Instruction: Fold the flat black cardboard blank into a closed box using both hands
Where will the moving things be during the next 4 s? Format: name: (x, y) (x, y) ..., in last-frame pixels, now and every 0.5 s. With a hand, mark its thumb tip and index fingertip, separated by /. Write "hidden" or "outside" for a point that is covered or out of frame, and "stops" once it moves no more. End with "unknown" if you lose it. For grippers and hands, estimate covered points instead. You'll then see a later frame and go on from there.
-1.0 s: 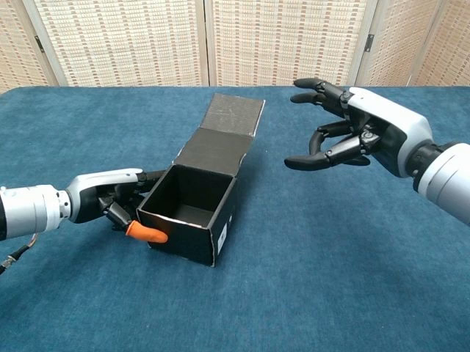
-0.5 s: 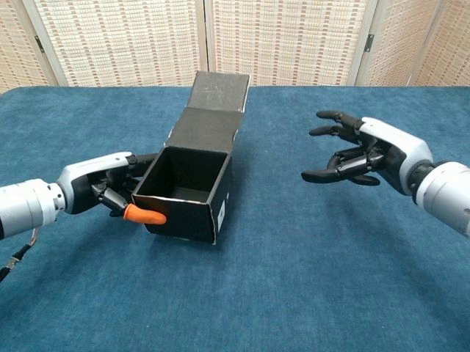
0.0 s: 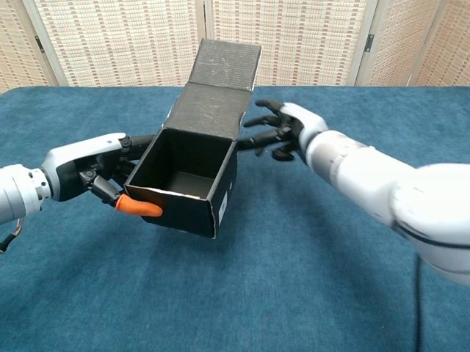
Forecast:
black cardboard box: (198, 148) (186, 149) (171, 189) (169, 200) (171, 199) (174, 196) (173, 192) (180, 191) (181, 191)
left robot hand: (161, 213)/(164, 139) (159, 214)/(162, 148) (151, 218)/(152, 159) (148, 219)/(151, 155) (129, 221)/(148, 150) (100, 208)/(131, 135) (81, 194)/(112, 118) (58, 174)/(84, 95) outside
right robot hand: (230, 145)/(244, 125) (203, 133)/(211, 107) (180, 176)/(184, 146) (178, 197)/(180, 162) (183, 200)/(184, 164) (189, 206)/(189, 171) (191, 208)/(190, 184) (213, 181)/(207, 142) (372, 150)/(356, 82)

